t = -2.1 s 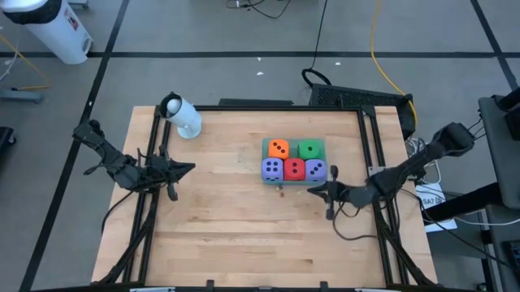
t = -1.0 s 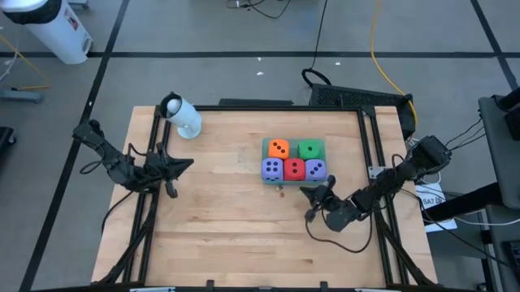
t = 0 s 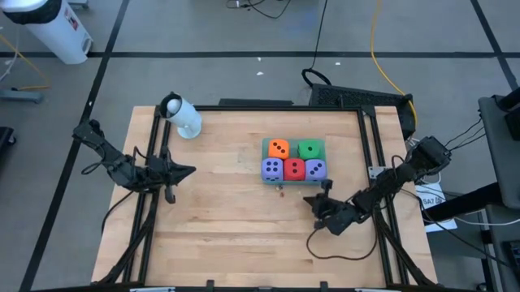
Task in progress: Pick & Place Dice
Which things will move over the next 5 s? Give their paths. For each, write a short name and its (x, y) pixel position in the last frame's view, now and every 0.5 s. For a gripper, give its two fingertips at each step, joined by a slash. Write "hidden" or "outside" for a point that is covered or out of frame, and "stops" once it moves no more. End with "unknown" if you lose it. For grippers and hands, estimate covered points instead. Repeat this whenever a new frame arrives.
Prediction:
robot's right gripper: (303, 198)/(303, 198) (295, 214)/(294, 211) (302, 204)/(302, 199) (300, 200)/(302, 189) (300, 211)/(301, 200) (300, 201)/(303, 191) (299, 196)/(303, 188) (298, 196)/(299, 194) (292, 168)/(293, 166) (291, 146)/(292, 144) (286, 148)/(288, 145)

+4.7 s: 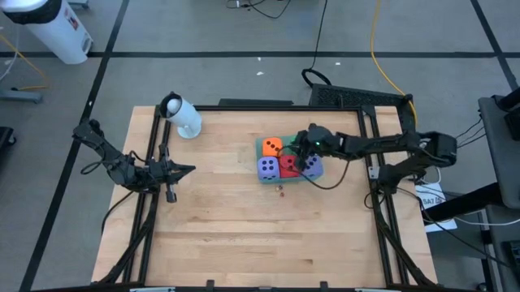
robot's right gripper: (288, 147)/(289, 144) (286, 149)/(289, 144) (286, 146)/(288, 136) (292, 145)/(295, 135) (292, 144)/(293, 140) (287, 148)/(292, 134) (288, 146)/(289, 142) (285, 152)/(288, 135) (282, 159)/(284, 142) (278, 160)/(280, 142) (283, 157)/(283, 142)

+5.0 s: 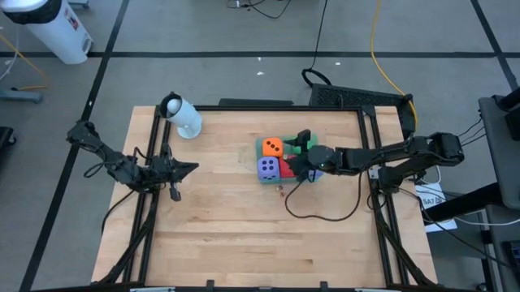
robot's left gripper: (199, 165)/(199, 166) (199, 165)/(199, 166) (199, 165)/(199, 166) (199, 165)/(199, 166) (199, 165)/(199, 166) (201, 177)/(201, 178) (217, 181)/(217, 182) (225, 173)/(225, 173) (229, 169)/(229, 169) stops
robot's right gripper: (283, 157)/(283, 142) (279, 145)/(287, 135) (281, 146)/(287, 139) (283, 145)/(285, 142) (283, 147)/(284, 143) (282, 150)/(283, 145) (276, 155)/(277, 146) (270, 156)/(270, 147) (269, 163)/(268, 154) (281, 158)/(281, 149) (286, 160)/(284, 147)

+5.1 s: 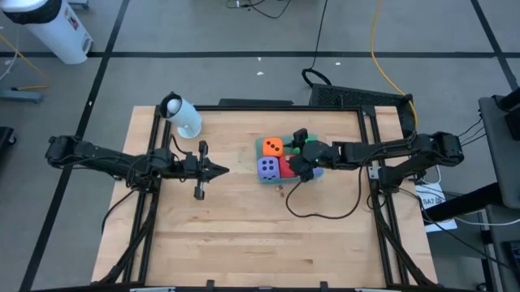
robot's right gripper: (286, 160)/(284, 146) (283, 159)/(282, 145) (281, 145)/(287, 141) (286, 146)/(287, 145) (287, 150)/(293, 146) (285, 154)/(291, 148) (291, 159)/(297, 156) (285, 147)/(290, 143) (288, 149)/(294, 143) (291, 152)/(297, 146) (289, 154)/(295, 148)

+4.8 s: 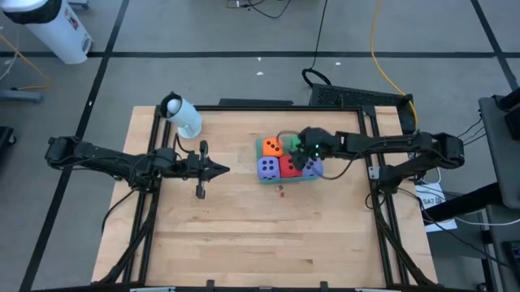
robot's left gripper: (230, 169)/(230, 169) (230, 169)/(230, 169) (230, 169)/(230, 170) (230, 170)/(230, 170) (230, 168)/(230, 168) (240, 164)/(240, 164) (244, 168)/(244, 168) (248, 174)/(248, 175) (249, 168)/(249, 171) (252, 152)/(251, 160) (263, 147)/(263, 156)
robot's right gripper: (289, 152)/(294, 146) (289, 154)/(294, 148) (286, 155)/(289, 146) (282, 148)/(282, 146) (281, 158)/(282, 147) (281, 159)/(281, 145) (280, 165)/(279, 151) (276, 169)/(275, 155) (264, 168)/(264, 157) (261, 164)/(263, 153) (266, 150)/(267, 141)

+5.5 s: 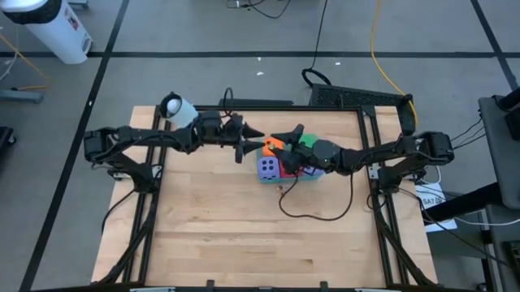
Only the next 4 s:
robot's left gripper: (264, 135)/(265, 144) (272, 131)/(273, 143) (274, 143)/(274, 144) (279, 147)/(279, 147) (287, 147)/(287, 147) (287, 145)/(287, 145) (287, 149)/(287, 149) (273, 146)/(273, 146) (233, 159)/(233, 159)
robot's right gripper: (269, 147)/(271, 134) (275, 143)/(277, 131) (279, 141)/(281, 129) (278, 138)/(281, 127) (281, 141)/(283, 129) (284, 145)/(286, 134) (285, 144)/(288, 132) (285, 150)/(289, 138) (286, 181)/(286, 166)

